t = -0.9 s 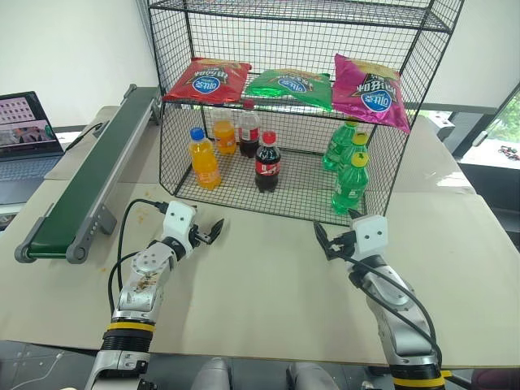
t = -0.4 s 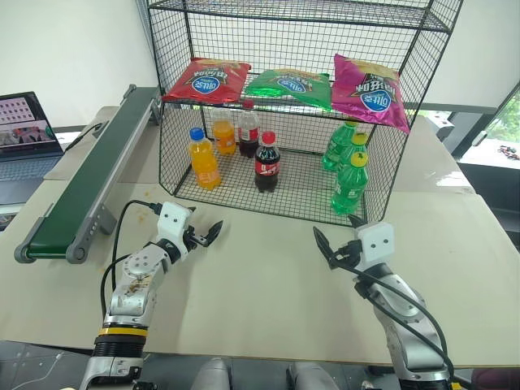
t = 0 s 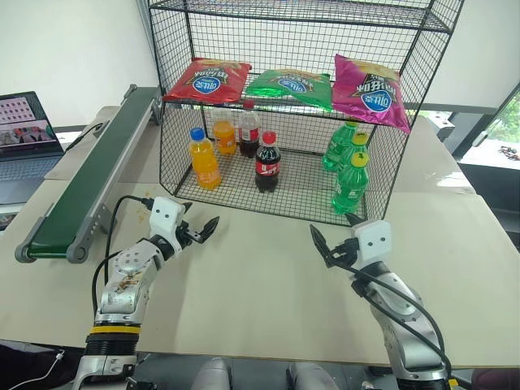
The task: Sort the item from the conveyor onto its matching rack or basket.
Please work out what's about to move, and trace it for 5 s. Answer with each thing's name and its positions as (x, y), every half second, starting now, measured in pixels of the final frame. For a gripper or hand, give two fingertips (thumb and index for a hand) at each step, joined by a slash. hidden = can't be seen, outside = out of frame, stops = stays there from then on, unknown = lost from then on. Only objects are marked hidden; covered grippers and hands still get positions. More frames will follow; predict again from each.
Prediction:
red snack bag: (209, 80) (214, 81) (128, 64) (120, 94) (103, 119) (87, 140) (73, 165) (51, 199) (29, 234) (46, 213) (113, 121)
left gripper: (193, 202)/(219, 216) (192, 201)/(219, 215) (189, 200)/(217, 215) (183, 202)/(210, 216) (147, 211)/(178, 220) (67, 239)/(85, 255) (7, 253)/(19, 275) (5, 255)/(18, 275) (2, 256)/(17, 274) (32, 221)/(43, 230) (104, 110)/(113, 118)
right gripper: (310, 224)/(344, 212) (311, 222)/(345, 210) (304, 224)/(338, 212) (302, 223)/(335, 211) (289, 218)/(318, 197) (255, 229)/(270, 192) (231, 237)/(236, 189) (228, 232)/(233, 183) (225, 227)/(230, 176) (232, 211)/(242, 163) (252, 177)/(277, 136)
human hand: outside (208, 89)/(213, 102) (119, 64)/(118, 59) (112, 101)/(114, 106) outside outside outside outside outside outside outside

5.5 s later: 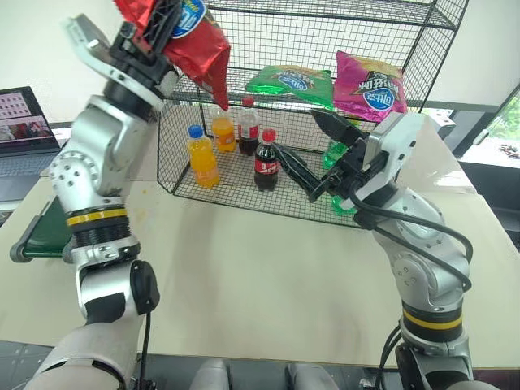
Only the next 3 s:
red snack bag: (180, 28) (201, 25) (206, 73) (208, 83) (216, 79) stops
left gripper: (177, 0)/(184, 7) (188, 0)/(194, 1) (191, 66)/(194, 73) (189, 68)/(193, 87) (194, 50)/(199, 85) (173, 74)/(194, 105) (180, 166)/(210, 182)
right gripper: (271, 143)/(311, 110) (278, 139)/(319, 108) (279, 139)/(321, 107) (277, 138)/(319, 108) (273, 137)/(316, 109) (274, 157)/(314, 133) (296, 207)/(333, 192)

